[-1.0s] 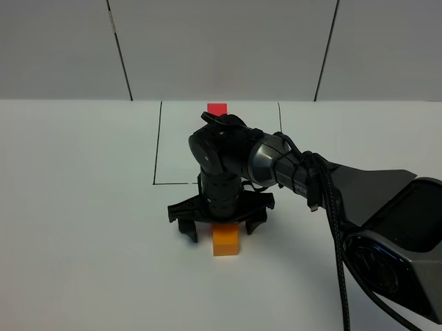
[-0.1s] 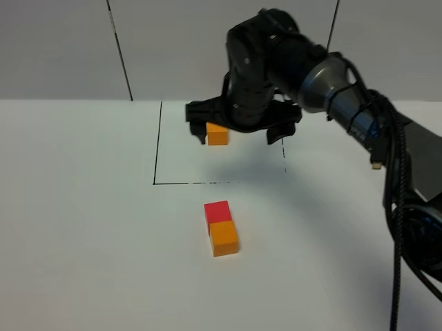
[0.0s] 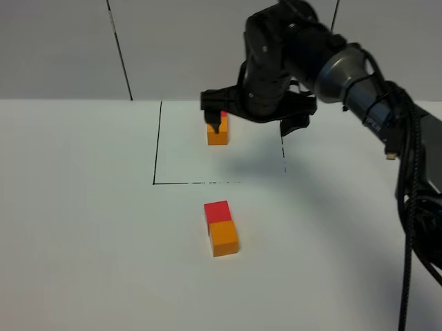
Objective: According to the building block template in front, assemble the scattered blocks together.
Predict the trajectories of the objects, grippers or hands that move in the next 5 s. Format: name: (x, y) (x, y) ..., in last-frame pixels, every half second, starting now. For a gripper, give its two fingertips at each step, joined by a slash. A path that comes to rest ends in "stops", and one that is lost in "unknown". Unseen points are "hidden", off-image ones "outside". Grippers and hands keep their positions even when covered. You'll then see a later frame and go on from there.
black robot gripper: (217, 133)/(282, 136) (341, 128)/(393, 133) (432, 145)/(441, 152) outside outside outside outside outside outside outside outside

